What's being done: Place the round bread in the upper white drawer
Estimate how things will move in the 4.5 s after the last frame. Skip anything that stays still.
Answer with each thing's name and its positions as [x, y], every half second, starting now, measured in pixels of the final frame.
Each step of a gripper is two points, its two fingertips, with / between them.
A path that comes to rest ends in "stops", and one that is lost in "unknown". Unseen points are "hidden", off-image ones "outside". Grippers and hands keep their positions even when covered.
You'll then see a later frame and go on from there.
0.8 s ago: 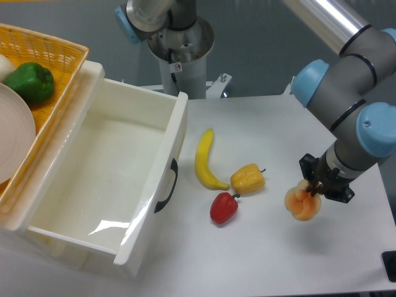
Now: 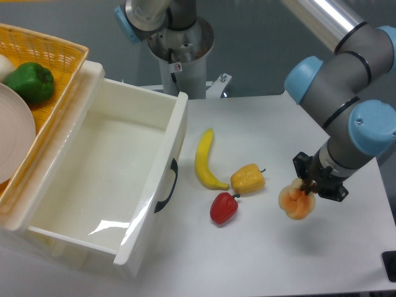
round orange bread: [296, 200] [264, 195] [224, 184] [169, 171] [136, 172] [143, 182] stops
gripper: [306, 188]/[306, 188] [281, 186]/[281, 186] [229, 169]/[229, 169] [182, 151]/[182, 151] [128, 151]/[126, 150] [134, 167]/[110, 148] [136, 170]/[103, 145] [183, 179]/[144, 161] [242, 188]/[201, 174] [289, 190]/[253, 172]

